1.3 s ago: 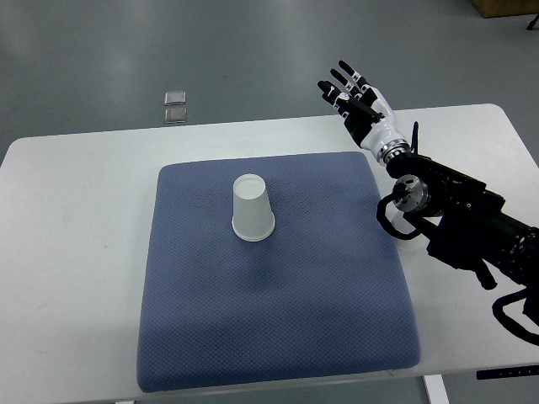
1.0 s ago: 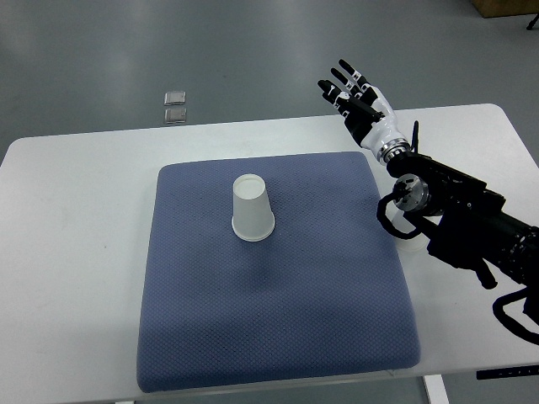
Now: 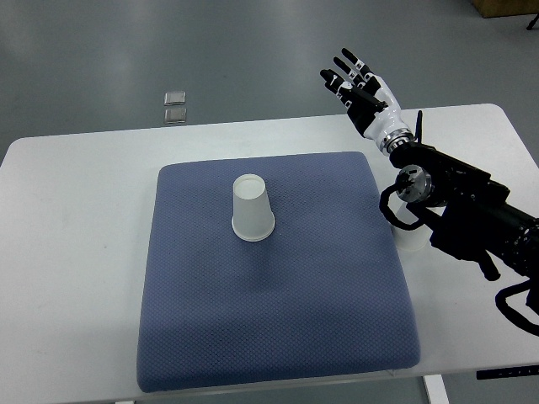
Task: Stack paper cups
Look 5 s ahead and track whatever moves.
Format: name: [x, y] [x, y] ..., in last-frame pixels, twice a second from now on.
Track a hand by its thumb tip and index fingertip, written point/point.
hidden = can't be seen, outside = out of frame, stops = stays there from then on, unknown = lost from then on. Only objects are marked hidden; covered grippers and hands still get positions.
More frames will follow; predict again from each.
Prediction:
white paper cup: [413, 221] [413, 221] [413, 221] [413, 221] [413, 221] [413, 221] [413, 221] [413, 221] [411, 204] [405, 170] [343, 132]
black and white robot hand: [322, 72]/[343, 50] [350, 20]/[371, 0] [381, 100]/[360, 67] [412, 175]/[356, 135] [432, 214]/[375, 186] [435, 231]/[383, 203] [429, 233]/[385, 211] [422, 230]/[389, 215] [419, 212]/[392, 199] [414, 178]/[386, 166] [353, 139]/[321, 130]

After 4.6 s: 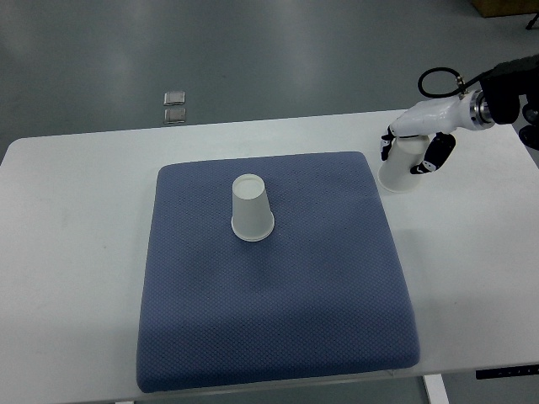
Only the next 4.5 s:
white paper cup: [403, 162] [328, 125] [297, 143] [266, 162] [248, 180] [252, 197] [253, 205] stops
black and white robot hand: [412, 171]/[384, 158] [339, 131]/[305, 123] [307, 150]/[274, 143] [275, 169]/[242, 162] [259, 184]/[220, 174] [269, 184]/[217, 165] [280, 154]/[234, 122] [288, 95]/[268, 42] [327, 68]/[333, 28] [341, 73]/[358, 44]

